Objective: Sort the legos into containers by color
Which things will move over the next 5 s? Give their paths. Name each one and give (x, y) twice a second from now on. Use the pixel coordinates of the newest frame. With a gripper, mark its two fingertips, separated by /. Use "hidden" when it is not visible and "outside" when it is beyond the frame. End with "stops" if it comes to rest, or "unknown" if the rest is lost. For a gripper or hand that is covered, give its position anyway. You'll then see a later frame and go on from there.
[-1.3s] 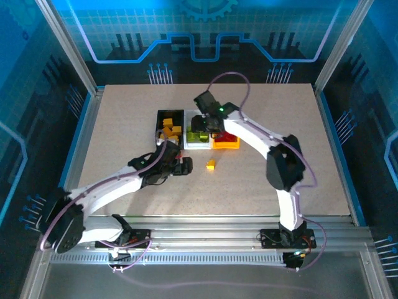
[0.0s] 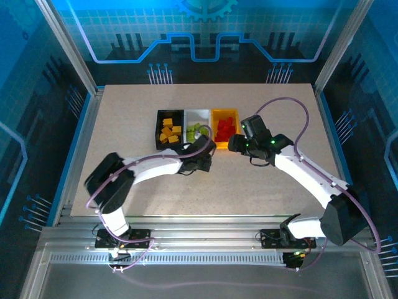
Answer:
red lego brick: hidden (177, 154) (177, 154) hidden hidden hidden hidden hidden hidden (220, 136) (220, 136)
robot's left gripper: (201, 160)/(206, 161) (167, 124)/(172, 123) (160, 122)/(181, 117) (168, 160)/(186, 160) (169, 156)/(182, 155) (172, 155)/(178, 154) (203, 132)/(210, 132) (223, 124)/(230, 125) (214, 119)/(235, 119) (171, 110)/(195, 109) (114, 129)/(136, 123)
robot's right gripper: (233, 144)/(246, 147) (232, 144)/(245, 148) (232, 144)/(245, 148) (230, 145)/(244, 149) (230, 145)/(244, 148) (231, 144)/(244, 148) (240, 147)/(254, 151) (243, 149)/(256, 154) (242, 147)/(256, 152) (241, 138)/(262, 145) (246, 138)/(268, 146)

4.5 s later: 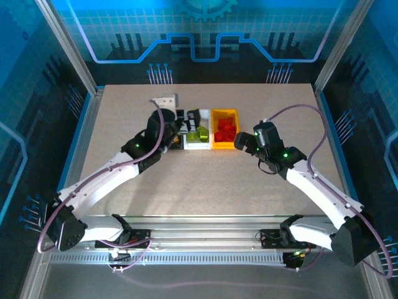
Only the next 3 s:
robot's left gripper: (170, 110)/(194, 110) (114, 129)/(136, 124) (120, 130)/(141, 127) (127, 144)/(147, 142) (126, 141)/(147, 139) stops
robot's right gripper: (241, 138)/(262, 145) (246, 138)/(268, 146) (247, 138)/(269, 146) (254, 138)/(276, 147) (265, 138)/(288, 140) (262, 142)/(284, 142) (260, 140)/(282, 139)

